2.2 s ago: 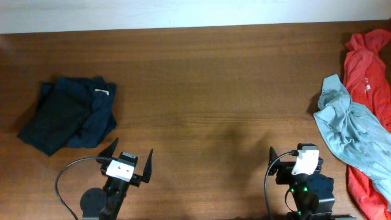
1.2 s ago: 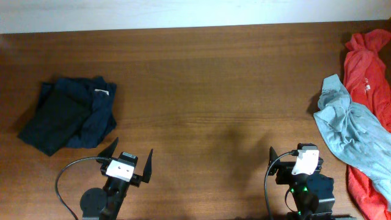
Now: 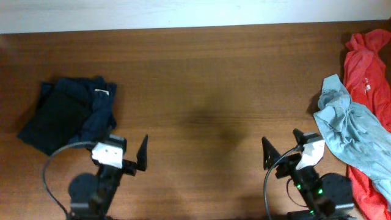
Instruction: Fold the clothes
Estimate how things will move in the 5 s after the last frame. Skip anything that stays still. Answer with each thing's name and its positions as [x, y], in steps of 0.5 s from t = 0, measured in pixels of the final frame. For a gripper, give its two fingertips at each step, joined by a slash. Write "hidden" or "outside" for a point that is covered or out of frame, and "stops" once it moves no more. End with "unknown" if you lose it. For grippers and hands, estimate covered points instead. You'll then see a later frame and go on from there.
light blue t-shirt: [357, 134] [357, 134] [357, 134] [357, 134] [356, 135] [321, 113] [287, 91] [252, 68] [240, 93] [243, 115] [237, 111]
robot's left gripper: [109, 126]/[143, 134] [103, 97]/[138, 102] [109, 97]/[142, 102] [124, 100]/[154, 105] [125, 99]/[156, 105] [125, 97]/[156, 103] [121, 84]/[154, 91] [148, 86]/[176, 101] [170, 83]/[194, 108] [182, 83]/[202, 111] [199, 89]/[215, 121]
robot's right gripper: [264, 137]/[294, 129] [274, 91]/[307, 95] [304, 92]/[331, 109] [338, 86]/[357, 108] [335, 108]/[335, 108] [365, 31]/[365, 32] [301, 32]/[302, 32] [258, 34]/[259, 34] [261, 50]/[261, 49] [258, 70]/[258, 69] [254, 68]/[254, 67]

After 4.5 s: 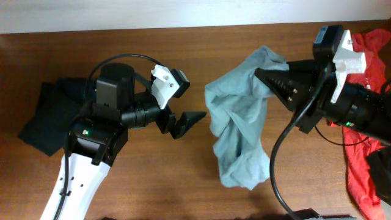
light blue t-shirt: [243, 115] [237, 111] [230, 107] [237, 105] [248, 105] [249, 107] [241, 105] [233, 104] [228, 101] [225, 98] [221, 95]
robot's left gripper: [182, 83]/[202, 111] [199, 89]/[215, 121] [205, 94]/[209, 100] [176, 71]/[181, 76] [168, 63]/[172, 66] [180, 73]/[197, 94] [194, 81]/[208, 101] [203, 92]/[203, 92] [171, 61]/[171, 61] [150, 47]/[150, 47] [140, 41]/[140, 41]
robot's right gripper: [258, 70]/[258, 69] [254, 68]/[254, 67] [252, 67]/[253, 64] [282, 50]/[283, 50] [291, 57]/[292, 57] [263, 54]/[264, 54] [255, 54]/[256, 54] [249, 61]/[250, 60] [274, 60]/[275, 59] [279, 74]/[281, 73] [272, 80]/[280, 78]

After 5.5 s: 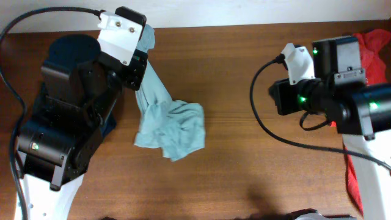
light blue t-shirt: [164, 112] [159, 101] [156, 88] [141, 85] [138, 86] [134, 85] [134, 85] [135, 86] [147, 72] [165, 60] [194, 70]
robot's left gripper: [127, 35]/[127, 35] [123, 18]/[123, 18] outside outside outside outside outside outside outside outside outside
robot's right gripper: [269, 91]/[276, 89] [224, 102]/[235, 94] [196, 102]/[203, 90] [187, 108]/[189, 96] [169, 122]/[169, 108] [165, 120]/[164, 107] [163, 120]/[160, 107] [156, 127]/[152, 116] [170, 101]/[170, 101] [288, 34]/[289, 34] [338, 37]/[339, 37]

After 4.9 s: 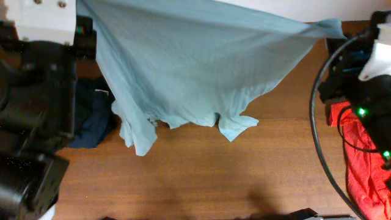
light blue t-shirt: [192, 65] [199, 85] [200, 92] [200, 97] [199, 103] [197, 109] [197, 109] [197, 109] [197, 109] [199, 110] [207, 112]
robot's left gripper: outside [35, 40]/[36, 40] [61, 43]/[62, 43] [125, 12]/[126, 13] [109, 9]/[138, 18] [63, 2]/[109, 11] [40, 74]/[94, 78] [95, 80]/[125, 83] [96, 78]/[126, 81] stops
robot's right gripper: [330, 35]/[331, 34] [367, 47]/[368, 47] [372, 67]/[373, 67] [291, 36]/[292, 36] [302, 30]/[321, 31] [302, 45]/[322, 46] [329, 64]/[357, 69] [290, 105]/[305, 109] [262, 147]/[278, 152] [268, 156]/[269, 156] [307, 131]/[307, 131]

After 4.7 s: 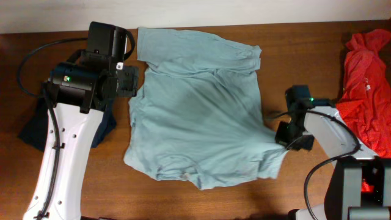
light blue t-shirt: [202, 111] [212, 113] [214, 113] [214, 113] [215, 113] [215, 112] [216, 109] [216, 106] [222, 107] stops
robot's left gripper: [96, 76]/[126, 79] [92, 80]/[129, 83] [104, 103]/[136, 102] [131, 111]/[154, 111] [144, 109]/[161, 115] [156, 120]/[156, 120] [150, 91]/[150, 91] [135, 94]/[150, 96] [146, 109]/[160, 111] [164, 113]/[167, 114] [153, 119]/[153, 119]
robot's right gripper: [290, 146]/[291, 146] [306, 130]/[319, 136] [277, 124]/[287, 128] [242, 122]/[252, 122] [246, 123]/[255, 123] [251, 129]/[257, 130] [254, 131]/[259, 132] [262, 131]/[266, 132] [275, 133]/[279, 134] stops

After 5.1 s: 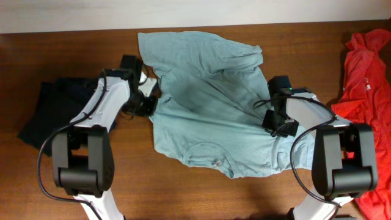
light blue t-shirt: [222, 107] [220, 104] [222, 103] [222, 103] [222, 103] [221, 106] [216, 108] [214, 110] stops
robot's left gripper: [149, 113]/[149, 113] [131, 111]/[131, 111] [110, 104]/[122, 105] [139, 104]/[152, 105] [148, 109]/[153, 110] [133, 139]/[133, 139] [111, 149]/[111, 149] [93, 150]/[93, 150] [111, 113]/[117, 111] [163, 111]/[165, 112] [163, 133]/[163, 134]
robot's right gripper: [275, 133]/[279, 134] [275, 133]/[279, 134] [276, 133]/[280, 134] [276, 133]/[280, 135] [277, 134]/[281, 135] [277, 134]/[281, 135] [277, 134]/[281, 136] [277, 135]/[282, 137] [266, 91]/[277, 93] [260, 96]/[271, 98] [249, 91]/[252, 91]

